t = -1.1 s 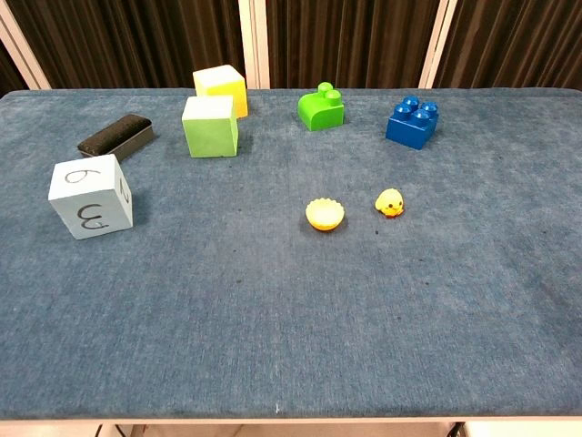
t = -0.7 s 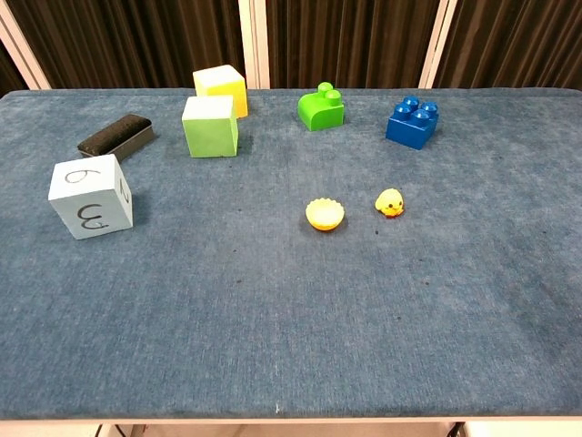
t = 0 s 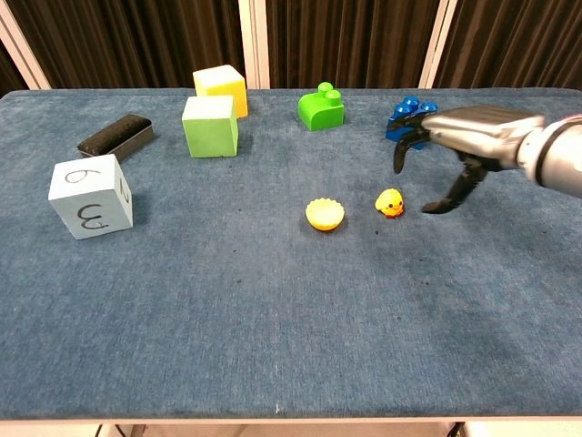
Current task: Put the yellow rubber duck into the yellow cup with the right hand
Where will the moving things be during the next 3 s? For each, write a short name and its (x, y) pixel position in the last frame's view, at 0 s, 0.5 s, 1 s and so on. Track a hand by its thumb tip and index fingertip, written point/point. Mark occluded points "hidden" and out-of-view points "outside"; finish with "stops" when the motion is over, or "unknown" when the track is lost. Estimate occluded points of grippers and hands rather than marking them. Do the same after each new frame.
yellow rubber duck: (389, 203) (388, 202) (375, 190) (348, 182) (327, 198) (324, 208) (324, 208)
five-fingered robot hand: (425, 209)/(397, 171) (403, 211)/(383, 182) (385, 200)/(370, 178) (358, 192)/(343, 169) (341, 202)/(321, 174) (352, 189)/(316, 135) outside

